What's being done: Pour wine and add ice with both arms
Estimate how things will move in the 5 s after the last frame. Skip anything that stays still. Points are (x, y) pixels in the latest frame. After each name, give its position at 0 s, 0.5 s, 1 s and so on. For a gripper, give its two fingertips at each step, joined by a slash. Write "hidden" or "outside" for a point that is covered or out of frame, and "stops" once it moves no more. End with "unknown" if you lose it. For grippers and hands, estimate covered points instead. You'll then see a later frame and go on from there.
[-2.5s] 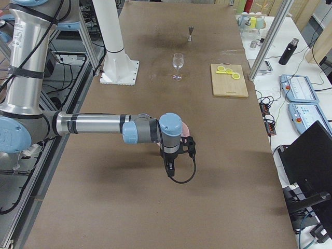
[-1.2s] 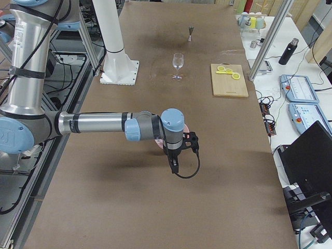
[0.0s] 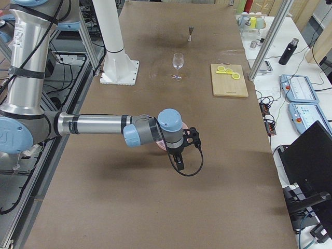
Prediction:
robot's left gripper: outside/(187, 2) outside/(188, 2) outside/(192, 1) (196, 3)/(192, 6) (195, 9)/(191, 13) (190, 16)/(186, 20) (187, 21)/(184, 26) (186, 25)/(182, 31) (186, 29)/(183, 34) (189, 33)/(186, 38) (190, 34)/(188, 39)

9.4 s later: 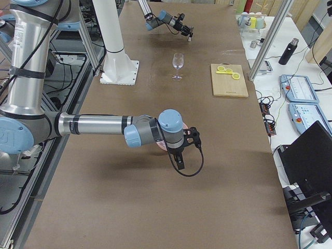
steel jigger: (190, 34) (191, 34) (191, 34) (191, 34) (191, 36) (191, 37) (190, 39) (189, 40) (186, 40) (183, 40) (182, 41)
robot's left gripper: (191, 37)/(191, 40) (191, 38)/(191, 39) (192, 38)/(191, 39) (193, 38)/(192, 39) (193, 39)/(192, 40) (192, 42)/(191, 43) (190, 44)/(189, 45) (190, 47)/(188, 48) (186, 48)/(183, 49) (184, 46)/(181, 47) (187, 48)/(184, 48)

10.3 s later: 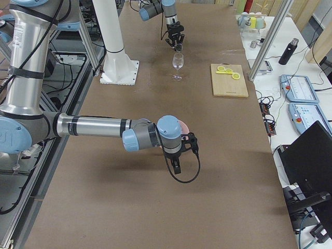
robot's left gripper: (178, 53)/(175, 54) (179, 52)/(177, 53) (180, 50)/(178, 51) (181, 48)/(179, 49) (182, 47)/(180, 48) (181, 47)/(179, 48) (180, 47)/(178, 48) (180, 46)/(178, 47) (181, 46)/(178, 47) (179, 48)/(176, 49) (179, 48)/(176, 49)

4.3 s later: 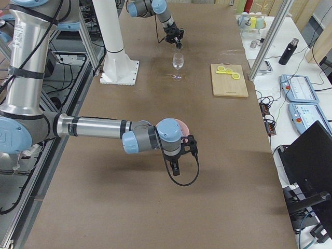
steel jigger: (178, 44) (178, 44) (178, 45) (179, 44) (181, 43) (184, 42) (187, 40) (191, 38) (192, 37) stops
robot's left gripper: (179, 47)/(177, 48) (179, 48)/(176, 50) (179, 48)/(176, 49) (179, 48)/(176, 49) (179, 46)/(177, 47) (185, 46)/(183, 47) (190, 45)/(188, 46) (193, 43)/(191, 44) (192, 42)/(190, 43) (191, 42)/(189, 43) (194, 41)/(192, 42)

